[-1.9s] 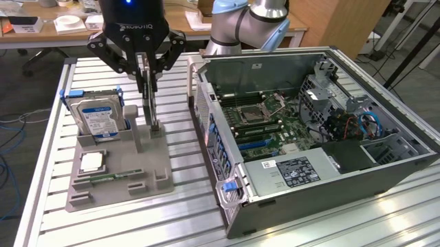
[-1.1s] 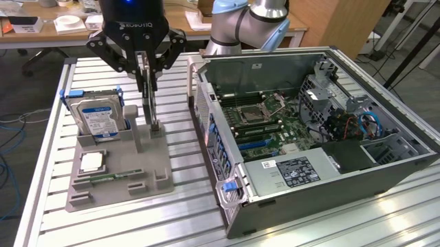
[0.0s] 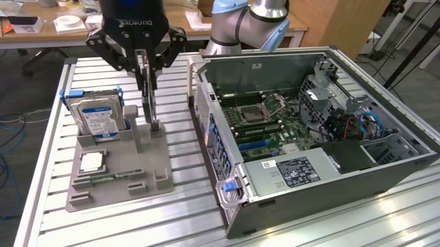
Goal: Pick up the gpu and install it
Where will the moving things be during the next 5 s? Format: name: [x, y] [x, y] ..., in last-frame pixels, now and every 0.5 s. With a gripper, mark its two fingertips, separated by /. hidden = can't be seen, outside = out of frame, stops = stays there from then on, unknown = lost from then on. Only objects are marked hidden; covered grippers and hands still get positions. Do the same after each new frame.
graphics card: [148, 91] [148, 89] [147, 87] [147, 85] [146, 83] [146, 82] [146, 81] [145, 79] [145, 78] stops
gripper: [153, 87]/[143, 88] [153, 86]/[143, 87] [153, 84]/[142, 85] [152, 82]/[142, 82] [152, 80]/[142, 81] [152, 80]/[141, 81] [152, 79]/[141, 80] [152, 77]/[141, 78] [151, 75]/[141, 76] stops

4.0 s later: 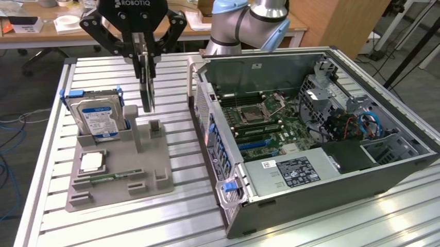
graphics card: [145, 78] [146, 77] [147, 76] [147, 75] [148, 75] [152, 74] [156, 74] [158, 74] [160, 73] [162, 73] [165, 73]
gripper: [151, 75]/[141, 76] [151, 74]/[140, 74] [151, 73]/[140, 74] [152, 73]/[141, 73] [154, 73]/[143, 73] [157, 73]/[146, 73] [161, 72]/[150, 73] [163, 72]/[153, 73] [165, 72]/[155, 72] [167, 72]/[157, 72] [169, 72]/[159, 72]

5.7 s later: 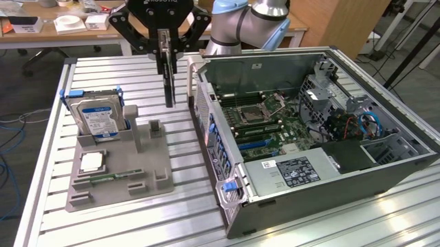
graphics card: [168, 73] [169, 73] [172, 73] [174, 72] [175, 72] [176, 72] [177, 72] [179, 72] [180, 71] [182, 71] [185, 71]
gripper: [172, 71]/[161, 72] [174, 71]/[163, 72] [176, 71]/[165, 72] [177, 71]/[167, 71] [179, 71]/[168, 71] [180, 71]/[170, 71] [181, 71]/[171, 71] [182, 71]/[172, 71] [183, 70]/[173, 71] [185, 70]/[175, 71] [187, 70]/[177, 71]

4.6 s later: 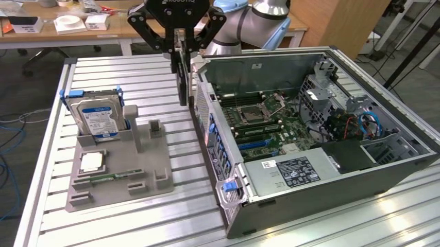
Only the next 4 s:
graphics card: [182, 71] [186, 71] [190, 71] [194, 71] [198, 70] [202, 70] [206, 69] [210, 69] [213, 69]
gripper: [185, 70]/[175, 71] [188, 70]/[178, 71] [192, 70]/[182, 70] [195, 69]/[185, 70] [200, 69]/[190, 70] [204, 69]/[194, 69] [207, 69]/[198, 69] [210, 68]/[200, 69] [213, 68]/[204, 69]

